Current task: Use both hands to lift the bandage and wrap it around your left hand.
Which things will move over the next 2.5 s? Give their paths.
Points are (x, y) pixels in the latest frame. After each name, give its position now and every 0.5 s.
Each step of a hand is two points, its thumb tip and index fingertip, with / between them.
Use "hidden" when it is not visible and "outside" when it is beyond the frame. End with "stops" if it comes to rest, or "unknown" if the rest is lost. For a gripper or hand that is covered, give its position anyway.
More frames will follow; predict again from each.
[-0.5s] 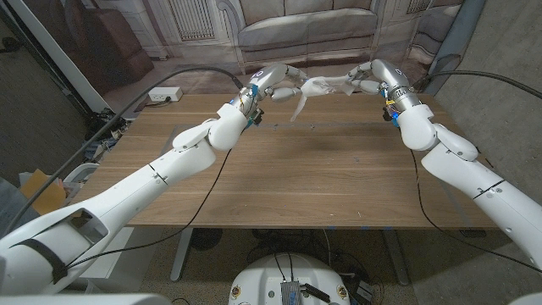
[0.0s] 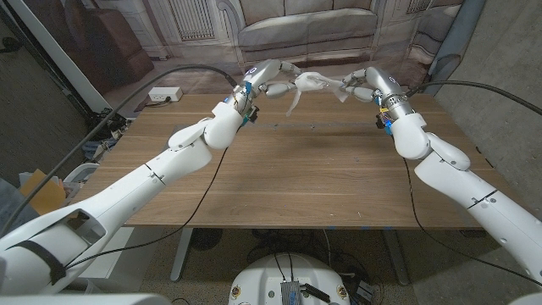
right robot hand: (344, 89)/(340, 86) (340, 97)/(336, 93) (333, 104)/(328, 101) (327, 109)/(322, 106) stops

